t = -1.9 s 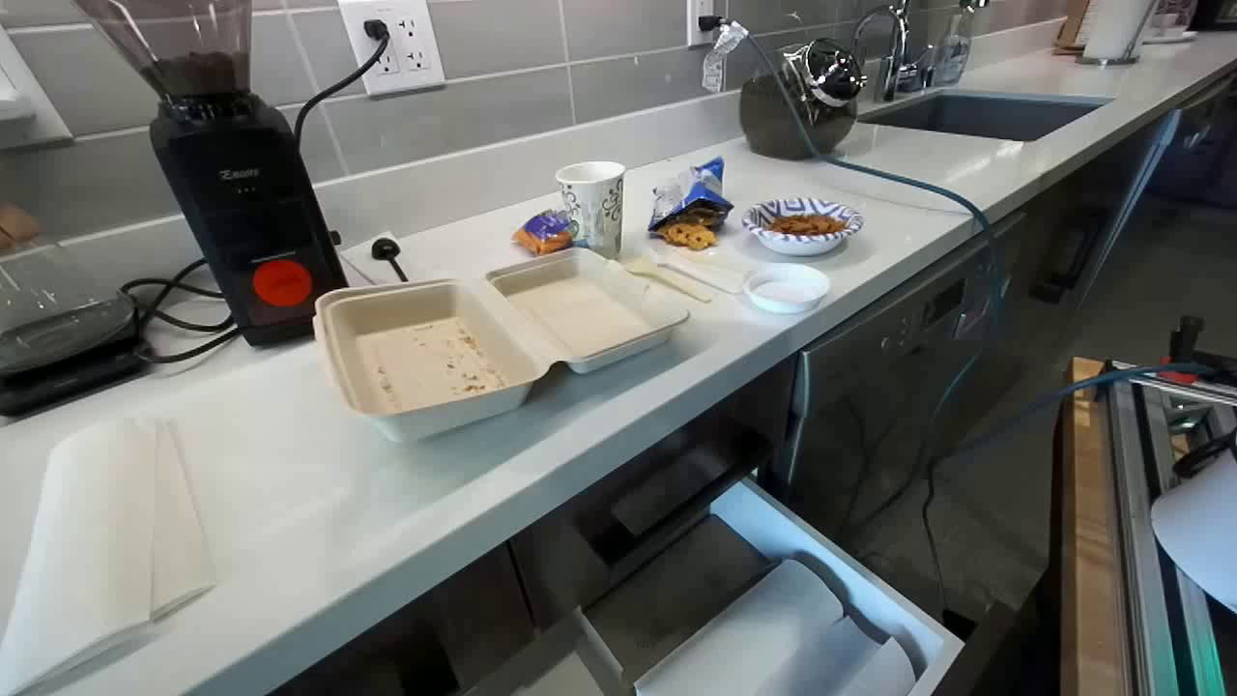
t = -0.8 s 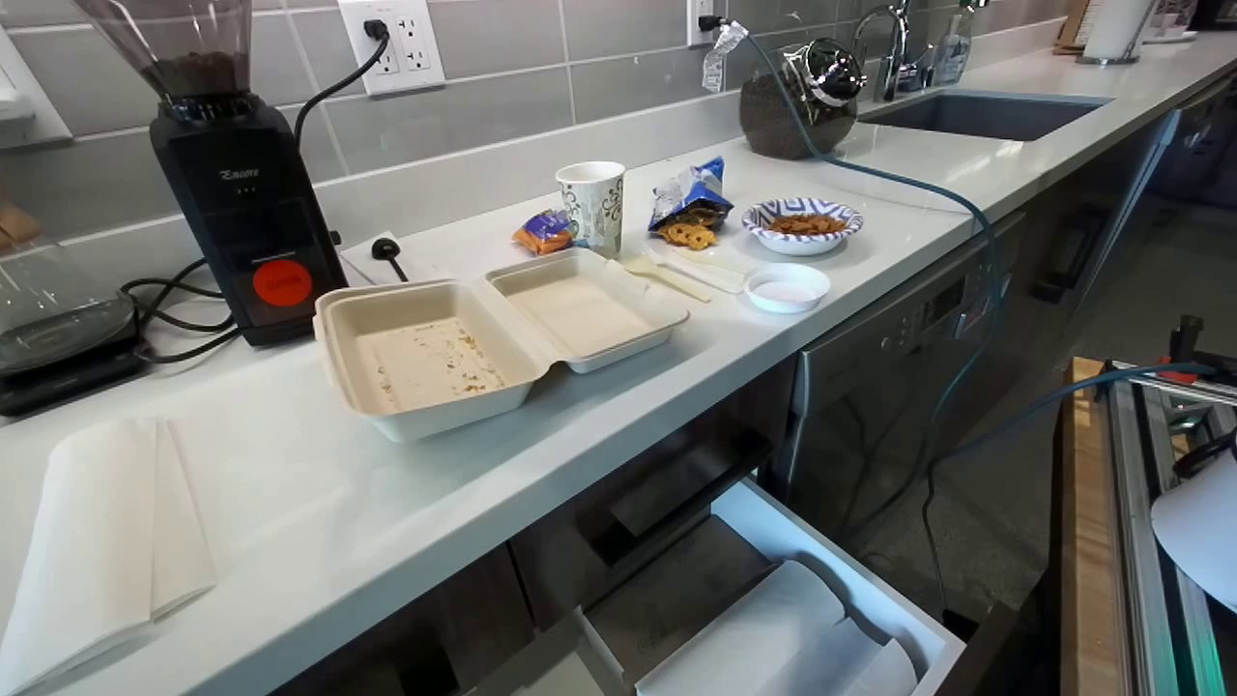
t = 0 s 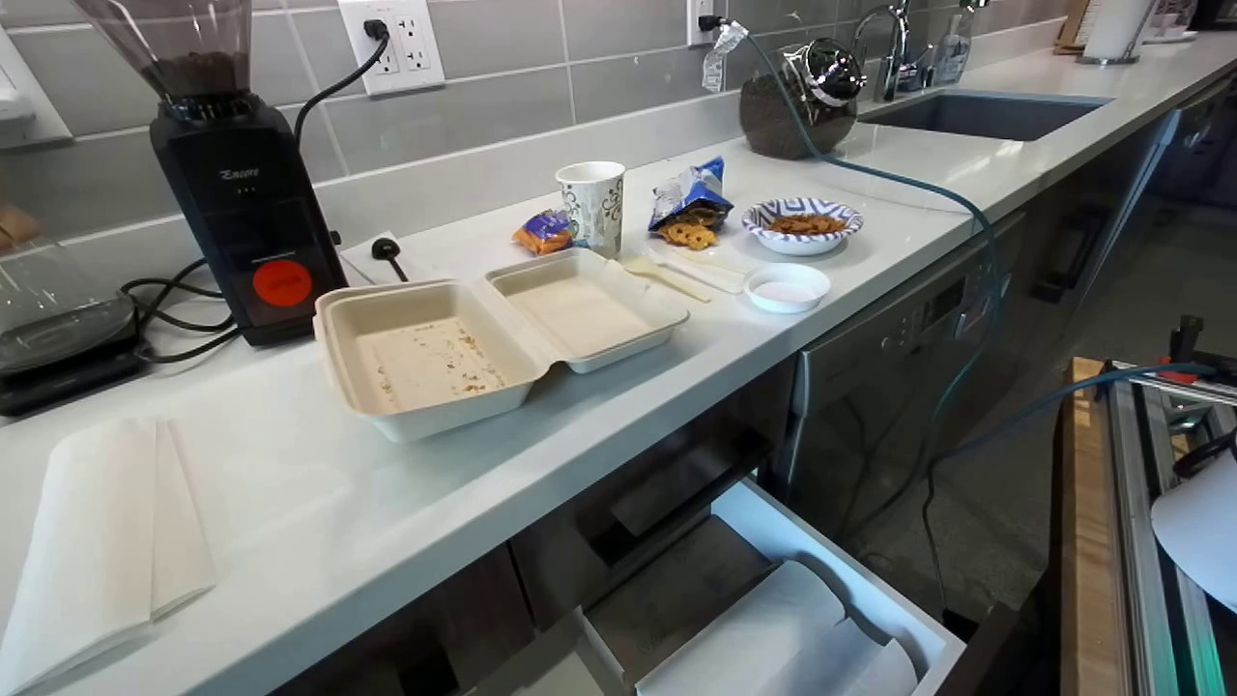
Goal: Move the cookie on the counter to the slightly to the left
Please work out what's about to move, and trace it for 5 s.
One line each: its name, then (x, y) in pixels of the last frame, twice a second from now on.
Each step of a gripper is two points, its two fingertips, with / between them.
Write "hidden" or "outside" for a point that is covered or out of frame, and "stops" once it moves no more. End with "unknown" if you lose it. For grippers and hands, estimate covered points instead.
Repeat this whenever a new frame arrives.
gripper: outside outside outside (784, 24)/(739, 46) (780, 78)/(735, 103) (786, 81)/(738, 107) (795, 105)/(747, 130) (791, 119)/(748, 141) (781, 148)/(748, 159) (758, 168)/(730, 177) (735, 194)/(708, 206)

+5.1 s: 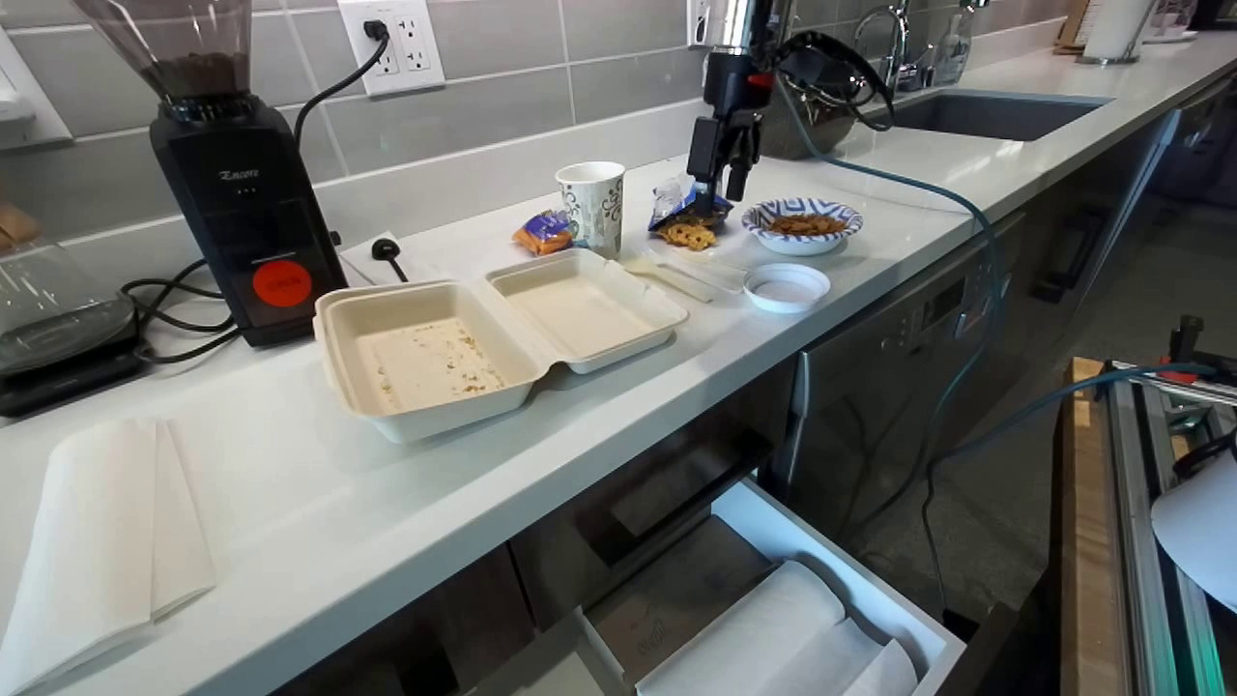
gripper: (733, 201)/(705, 214) (738, 213)/(708, 228) (733, 214)/(703, 229) (725, 219)/(695, 233) (717, 226)/(688, 239) (709, 231)/(683, 243) (705, 235)/(679, 247) (701, 238)/(674, 250) stops

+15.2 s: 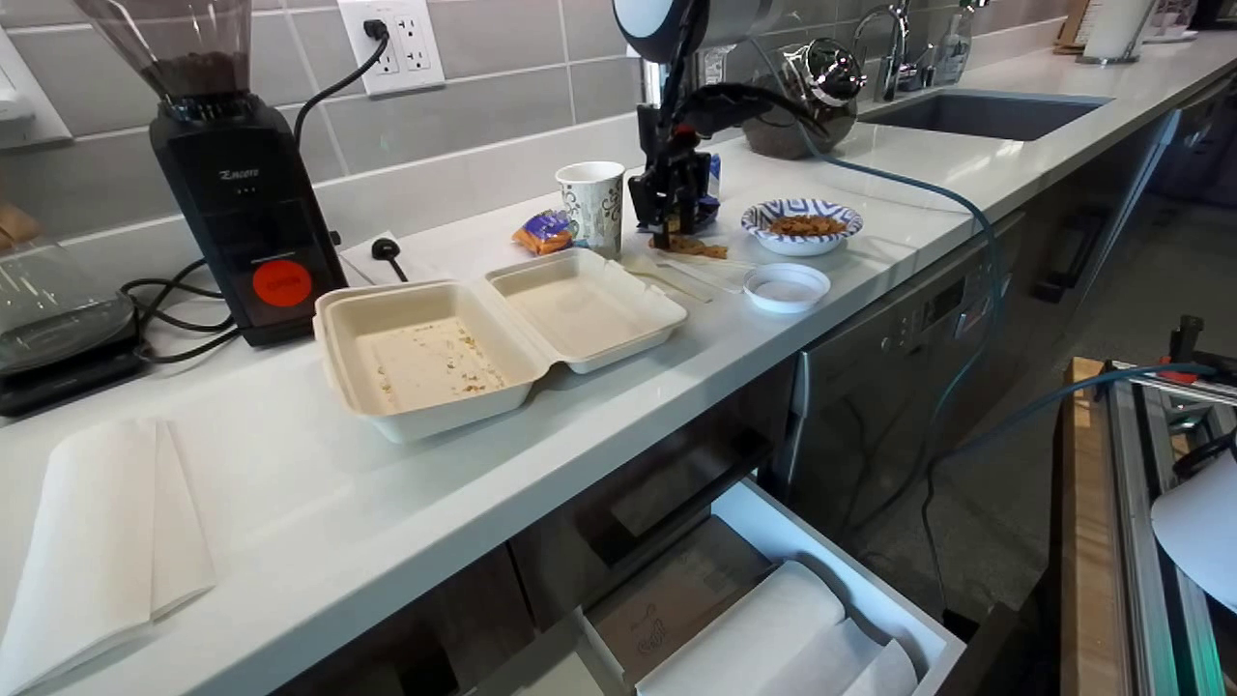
gripper: (688, 233)/(664, 247) (686, 236)/(663, 251) (683, 236)/(664, 248) (681, 236)/(663, 247) (682, 235)/(664, 246) (681, 231)/(664, 242) (679, 224)/(663, 235) (679, 225)/(662, 236) (679, 227)/(663, 238) (671, 223)/(655, 234) (664, 220)/(649, 232)

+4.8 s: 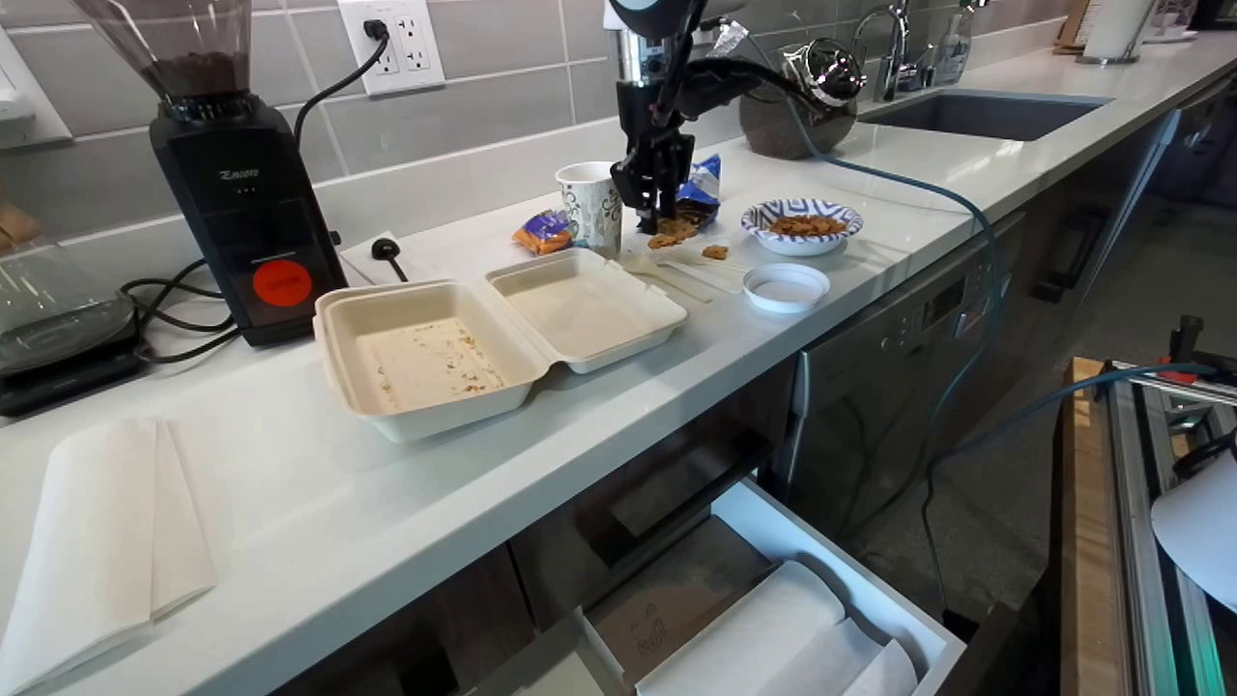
brown cookie: (675, 228) (667, 228) (661, 230) (659, 232) (655, 236) (652, 239) (649, 241) (647, 246) stops
gripper: (668, 221)/(652, 232) (659, 220)/(644, 232) (652, 223)/(637, 235) (649, 224)/(634, 237) (646, 229)/(631, 242) (640, 231)/(625, 243) (639, 234)/(625, 246) (637, 236)/(623, 248) stops

